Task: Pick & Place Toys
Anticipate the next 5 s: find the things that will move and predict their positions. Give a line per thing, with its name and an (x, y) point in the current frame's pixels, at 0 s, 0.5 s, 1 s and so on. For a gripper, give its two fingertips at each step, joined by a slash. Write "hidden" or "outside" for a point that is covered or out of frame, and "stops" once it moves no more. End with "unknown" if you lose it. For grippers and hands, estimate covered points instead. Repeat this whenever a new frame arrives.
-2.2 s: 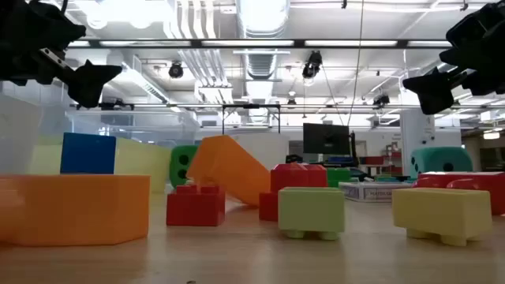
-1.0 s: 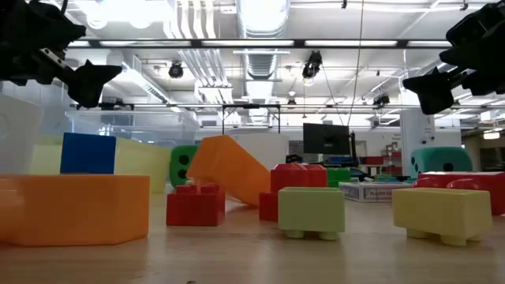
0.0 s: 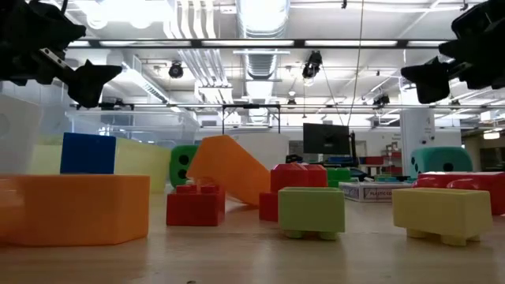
robot's left gripper: (119, 70)/(83, 35) (119, 70)/(83, 35) (125, 49)/(105, 9) outside (146, 7)/outside (148, 13)/outside (146, 14)/outside (146, 14)/outside (146, 13)/outside (145, 13)/outside (144, 10)/outside
robot's right gripper: (437, 50)/(402, 72) outside/(396, 13) (395, 11)/(396, 43) outside/(383, 6) outside (382, 13)/(385, 32) (399, 68)/(403, 70) (411, 121)/(428, 113) (407, 141)/(427, 129) (410, 148)/(433, 135) (420, 157)/(444, 142)

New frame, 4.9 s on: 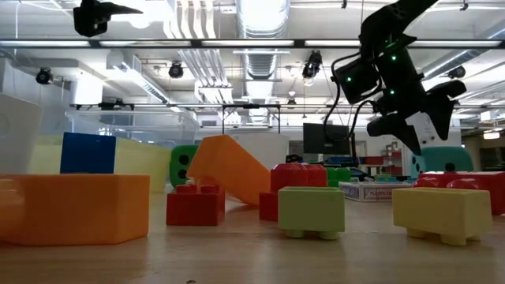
teal foam die: (443, 172) (445, 171) (445, 171) (428, 162) (380, 134) (319, 99) (267, 70) (236, 53) (233, 45) (232, 38) (230, 36)
robot's left gripper: (144, 10)/outside (143, 7)/outside (142, 6)/outside (142, 6)/outside (145, 10)/outside (177, 33)/outside (210, 43)/(231, 3) (210, 58)/(236, 26) (212, 56)/(237, 24) (223, 40)/(235, 23) (216, 36)/(228, 18)
robot's right gripper: (421, 154)/(445, 140) (425, 170)/(446, 152) (432, 168)/(441, 159) (417, 158)/(427, 152) (381, 112)/(387, 114) (325, 71)/(326, 72) (278, 56)/(278, 56) (247, 38)/(247, 38) (241, 17)/(241, 17) (239, 8)/(239, 8) (239, 5)/(241, 9)

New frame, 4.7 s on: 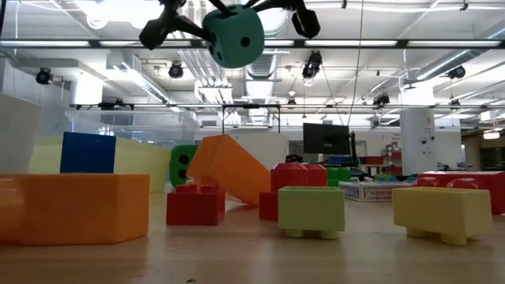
teal foam die: (233, 36) (229, 35) (173, 47) (114, 66) (63, 100) (48, 121) (44, 140) hidden hidden hidden hidden
pale yellow bin: (99, 166) (99, 166) (99, 166) (99, 166) (99, 166) (99, 166) (99, 166) (99, 166) (92, 166) (85, 167) (84, 167)
robot's left gripper: (221, 40)/(234, 23) (215, 36)/(227, 19) (191, 22)/(202, 2) (94, 60)/(108, 53) (42, 90)/(57, 90) (40, 103)/(52, 109) (22, 120)/(29, 129) (32, 133)/(38, 143) (11, 137)/(16, 148) (9, 133)/(19, 160) (24, 126)/(35, 143)
robot's right gripper: (239, 8)/(240, 8) outside/(243, 13) outside/(273, 27) (277, 2)/(295, 37) (288, 13)/(307, 45) (288, 12)/(307, 45) (289, 9)/(307, 43) (290, 9)/(307, 42) (294, 13)/(311, 45) stops

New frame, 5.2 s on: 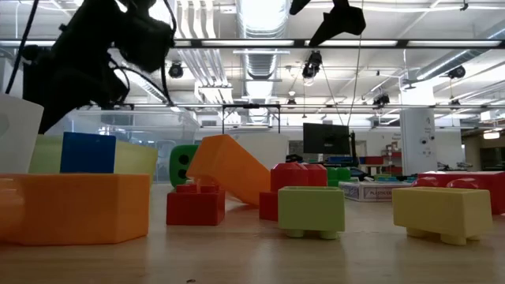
dark green toy brick: (337, 179) (337, 179) (337, 179) (337, 179) (339, 178) (340, 177) (339, 159) (305, 62) hidden hidden hidden
robot's left gripper: (27, 115)/(39, 129) (111, 64)/(128, 39) (158, 9)/outside (152, 3)/outside (151, 3)/outside (150, 3)/outside (152, 4)/outside outside outside outside outside
robot's right gripper: (293, 16)/(310, 46) (303, 49)/(317, 68) (317, 127)/(308, 127) (337, 159)/(325, 157) (333, 184)/(320, 178) (339, 190)/(328, 186) (334, 177)/(330, 177) (289, 54)/(291, 64) outside outside outside

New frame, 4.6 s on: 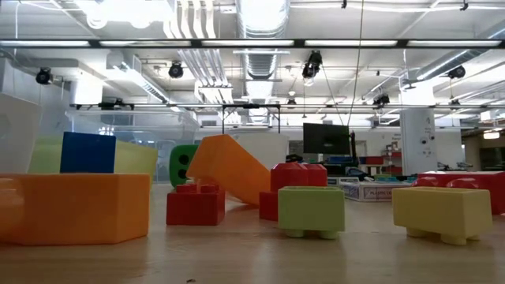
white plastic bin: (12, 154) (12, 154) (12, 154) (12, 154) (12, 154) (12, 154) (12, 154) (13, 154) (16, 153) (21, 153) (25, 146)

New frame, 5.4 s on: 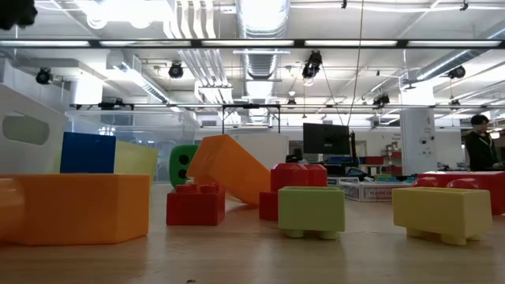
playing card box: (376, 192) (376, 192) (376, 192) (376, 192) (376, 192) (376, 192) (373, 187) (368, 182) (368, 190) (346, 145) (318, 87)
large red toy brick: (464, 193) (464, 193) (464, 193) (464, 193) (464, 193) (464, 193) (468, 194) (475, 194) stops
robot's left gripper: outside outside (105, 0)/outside (139, 21)/outside (163, 13)/outside outside (169, 5)/outside (168, 8)/outside (168, 8)/outside (167, 9)/outside (172, 9)/outside
robot's right gripper: outside outside/(327, 4) (344, 20)/(342, 53) (377, 100)/(365, 119) (387, 139)/(367, 148) (396, 165)/(370, 166) (403, 197)/(375, 190) (401, 199)/(375, 192) (404, 209)/(378, 199) (401, 208)/(382, 200) (355, 120)/(350, 131)

